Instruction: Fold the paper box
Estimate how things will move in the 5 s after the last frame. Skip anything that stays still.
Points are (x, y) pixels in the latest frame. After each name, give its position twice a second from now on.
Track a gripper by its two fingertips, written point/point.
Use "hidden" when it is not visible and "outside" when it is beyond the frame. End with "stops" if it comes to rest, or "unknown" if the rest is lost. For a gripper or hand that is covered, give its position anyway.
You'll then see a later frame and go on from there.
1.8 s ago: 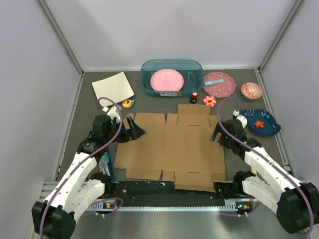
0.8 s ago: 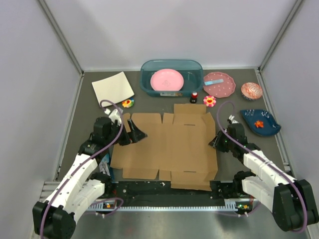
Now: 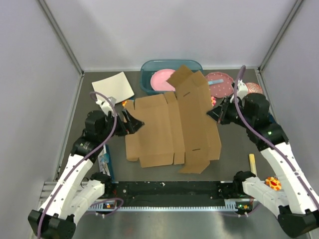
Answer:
brown cardboard box blank: (175, 122) (172, 131) (171, 139) (174, 143) (176, 144) (176, 144) (176, 144) (176, 144) (176, 142) (176, 136) (177, 126)
robot's left gripper: (131, 125)/(143, 122) (113, 114)/(125, 110) (106, 111)/(120, 108) (115, 118)/(128, 116) (129, 119)/(142, 118) (151, 99)/(166, 106) (162, 96)/(172, 106) (173, 100)/(181, 111) (176, 109)/(176, 109) (168, 92)/(168, 92) (156, 92)/(156, 92)
robot's right gripper: (207, 112)/(207, 112) (202, 115)/(202, 115) (196, 118)/(196, 118) (200, 100)/(214, 99) (209, 124)/(223, 127) (205, 124)/(217, 127) (204, 128)/(216, 130) (205, 130)/(216, 131) (206, 132)/(218, 133) (212, 119)/(225, 120) (219, 111)/(231, 112)

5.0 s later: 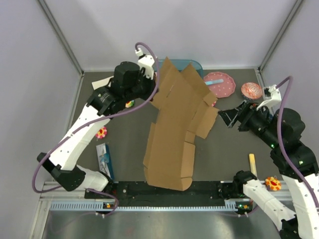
brown cardboard box blank: (177, 122) (174, 171) (178, 162) (182, 152) (181, 150) (179, 152) (177, 155) (173, 156) (167, 155) (171, 160) (174, 165)
robot's left gripper: (157, 89)/(157, 89) (152, 129)/(152, 129) (148, 133)/(148, 133) (149, 121)/(149, 121) (154, 123)/(154, 123) (148, 123)/(148, 123) (149, 124)/(149, 124) (149, 124)/(149, 124) (136, 119)/(146, 121) (139, 113)/(149, 117) (155, 114)/(163, 121)
robot's right gripper: (219, 110)/(231, 111) (213, 121)/(225, 122) (196, 125)/(208, 125) (187, 113)/(200, 109) (187, 104)/(200, 98) (186, 105)/(197, 99) (181, 112)/(190, 106) (183, 109)/(185, 107) (183, 110)/(183, 110) (180, 114)/(180, 114) (182, 119)/(182, 119)

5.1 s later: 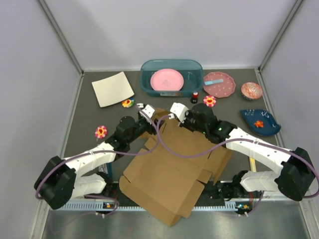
robot's left gripper: (156, 113)/(164, 120) (162, 112)/(167, 116) (158, 109)/(166, 116) (159, 108)/(167, 117) (165, 115)/(165, 115) (160, 116)/(165, 120) (138, 125)/(145, 126) (138, 148)/(146, 147) (141, 147)/(148, 146) (147, 145)/(148, 145) (154, 148)/(154, 148)

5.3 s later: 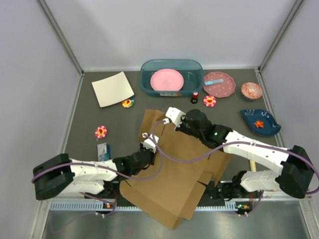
brown cardboard box blank: (175, 168) (174, 166) (178, 158) (177, 160) (177, 160) (176, 158) (173, 158) (173, 159) (174, 160) (175, 161) (176, 162)
robot's left gripper: (155, 148)/(157, 149) (146, 134)/(162, 140) (133, 134)/(150, 134) (130, 134)/(147, 133) (126, 122)/(142, 120) (138, 117)/(154, 120) (140, 113)/(155, 117) (146, 111)/(157, 116) (150, 112)/(152, 112) (152, 115)/(152, 115) (158, 125)/(158, 125)
robot's right gripper: (181, 121)/(181, 121) (181, 123)/(181, 123) (184, 115)/(184, 115) (182, 123)/(182, 123) (182, 122)/(182, 122) (185, 119)/(185, 119) stops

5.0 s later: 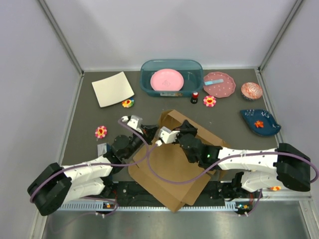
robot's left gripper: (159, 126)/(159, 126) (160, 136)/(160, 136) (144, 128)/(155, 132) (141, 125)/(155, 129) (149, 119)/(157, 121) (156, 125)/(156, 125) (161, 132)/(161, 132) (165, 133)/(167, 134) (159, 138)/(165, 140) (154, 136)/(163, 140) (143, 135)/(153, 139)

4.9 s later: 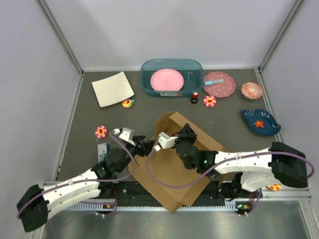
robot's left gripper: (145, 136)/(154, 139) (140, 128)/(146, 128) (154, 120)/(159, 120) (160, 124)/(166, 125) (156, 129)/(165, 132) (158, 127)/(170, 134) (159, 126)/(172, 132) (166, 125)/(170, 127) (167, 120)/(173, 124) (172, 122)/(172, 122) (171, 121)/(171, 121)
robot's right gripper: (186, 124)/(186, 124) (186, 124)/(186, 124) (186, 125)/(186, 125) (186, 125)/(186, 125) (185, 125)/(185, 125) (185, 125)/(185, 125) (185, 125)/(185, 125) (185, 125)/(185, 125) (186, 125)/(186, 125) (184, 128)/(187, 123) (184, 132)/(190, 121)

